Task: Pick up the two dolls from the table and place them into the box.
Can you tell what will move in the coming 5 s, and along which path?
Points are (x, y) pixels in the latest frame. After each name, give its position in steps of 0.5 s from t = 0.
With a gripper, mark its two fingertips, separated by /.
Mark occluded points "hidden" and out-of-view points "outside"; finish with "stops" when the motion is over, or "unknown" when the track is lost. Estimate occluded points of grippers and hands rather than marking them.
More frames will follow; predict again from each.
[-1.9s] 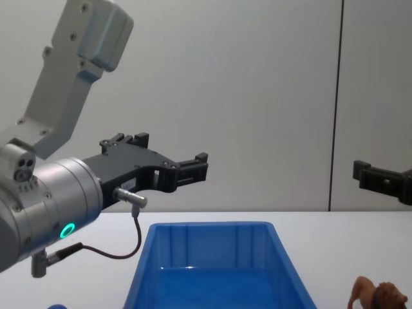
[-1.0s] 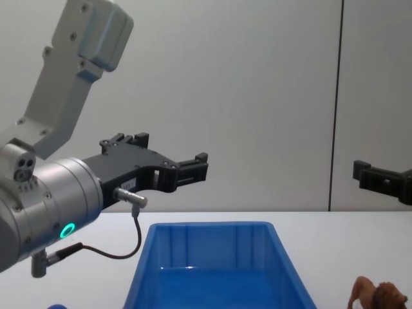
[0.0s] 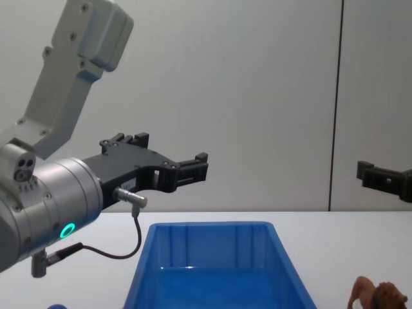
pink toy pig: hidden hidden hidden hidden hidden hidden hidden (403, 270) (382, 215) (324, 229) (257, 260)
right gripper: (361, 170)/(411, 159) (371, 180)/(411, 168) (394, 205)/(411, 193) (408, 220)/(411, 207) outside outside outside outside (369, 214)/(398, 207) (316, 209)/(345, 202) (249, 204)/(278, 196)

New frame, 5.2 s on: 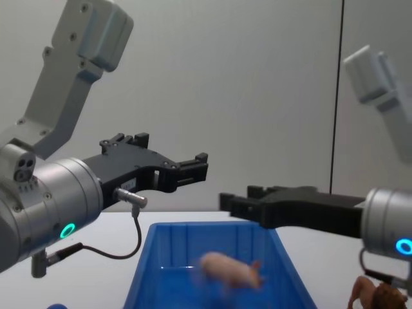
pink toy pig: (230, 272) (207, 288) (207, 288) (207, 288) (207, 288) (207, 288) (207, 288) (207, 288) (207, 288) (200, 285) (188, 281)
brown toy lion: (377, 301) (377, 301) (377, 301) (377, 301) (377, 301) (377, 301) (379, 300) (360, 260) (326, 216) (263, 236) (221, 308)
right gripper: (223, 201)/(251, 194) (210, 214)/(255, 203) (252, 212)/(302, 202) (302, 214)/(358, 204) (350, 240)/(409, 230) (363, 277)/(411, 267) (376, 301)/(407, 293) (361, 261)/(389, 252) (328, 217)/(354, 208) (274, 189)/(304, 178) (252, 199)/(296, 186)

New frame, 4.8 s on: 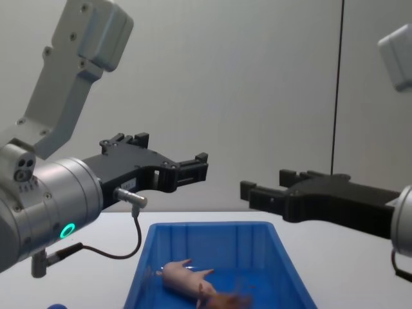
blue rounded toy: (61, 308) (61, 308) (61, 308) (61, 308) (61, 308) (61, 308) (61, 308) (61, 308) (60, 308) (66, 298) (98, 257)
left gripper: (143, 140)/(202, 161) (143, 140)/(202, 161) (141, 141)/(201, 161) (136, 143)/(195, 163) (110, 155)/(169, 174) (72, 188)/(132, 207) (40, 237)/(98, 253) (35, 277)/(85, 288) (37, 303)/(73, 308) (54, 289)/(76, 292) (86, 238)/(106, 241)
right gripper: (244, 191)/(283, 178) (263, 211)/(315, 198) (323, 218)/(369, 205) (376, 224)/(411, 212) (394, 224)/(411, 213) (399, 225)/(411, 213) stops

